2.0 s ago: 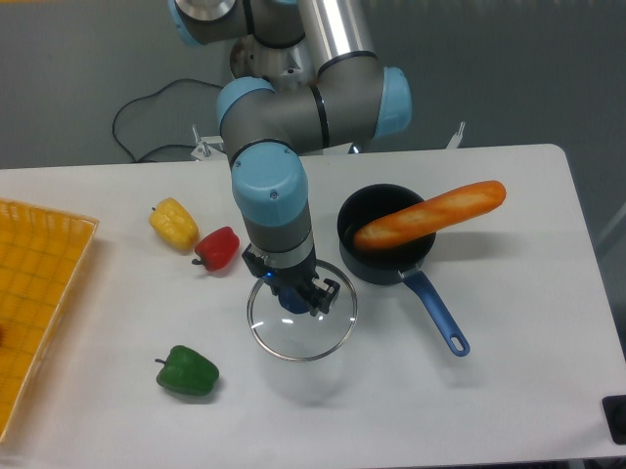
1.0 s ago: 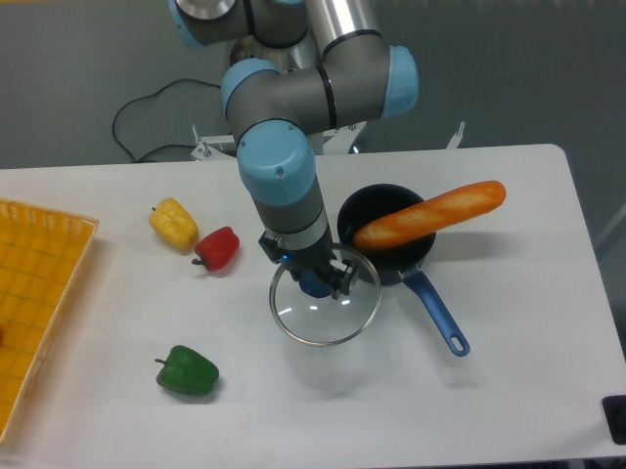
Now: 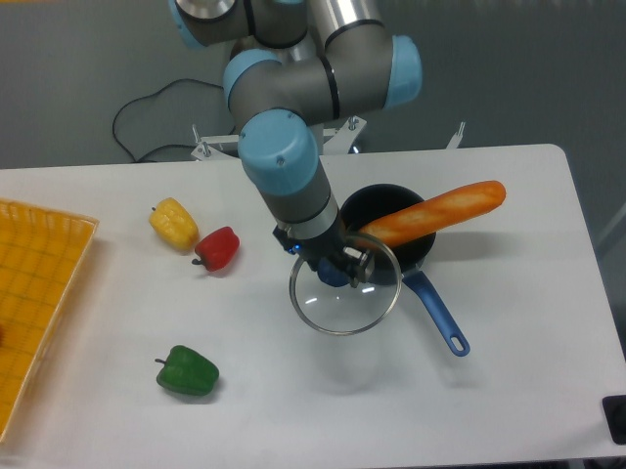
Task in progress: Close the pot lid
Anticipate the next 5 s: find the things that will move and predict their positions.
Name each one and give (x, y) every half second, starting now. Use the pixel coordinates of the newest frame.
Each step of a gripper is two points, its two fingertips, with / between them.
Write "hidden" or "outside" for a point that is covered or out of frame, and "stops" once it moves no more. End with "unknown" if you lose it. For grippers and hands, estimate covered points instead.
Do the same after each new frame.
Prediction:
glass lid with blue knob: (345, 283) (361, 261) (368, 243) (370, 239) (372, 237) (377, 235) (384, 234) (391, 234) (389, 219) stops
gripper: (353, 279)/(323, 267) (368, 257)/(339, 244) (370, 241)/(344, 226) (370, 241)/(345, 225) (374, 240)/(349, 223) (376, 241)/(353, 223) (385, 237)/(364, 217) (390, 239)/(371, 216) (390, 220)/(373, 197) stops

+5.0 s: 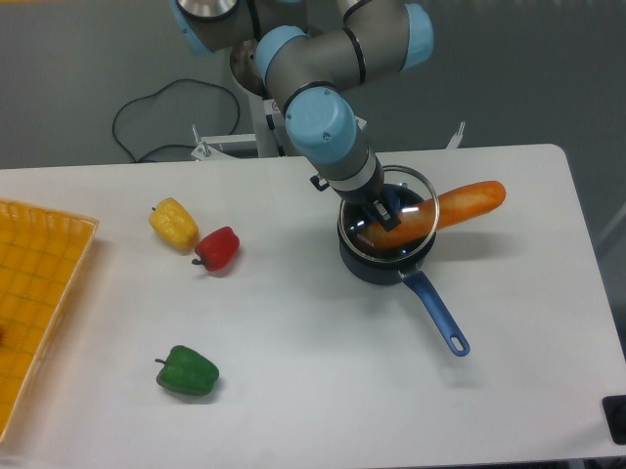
orange baguette: (430, 215) (430, 215) (430, 215) (430, 215) (430, 215) (430, 215) (430, 214) (429, 212) (421, 210) (413, 208) (413, 208)
gripper: (388, 218)/(371, 196) (385, 219)/(369, 196) (386, 219)/(370, 196) (389, 218)/(372, 194) (392, 219)/(375, 196) (391, 220)/(374, 198) (388, 222)/(371, 199) (386, 223)/(369, 200) (387, 226)/(369, 201) (395, 232)/(371, 200) (396, 231)/(371, 198)

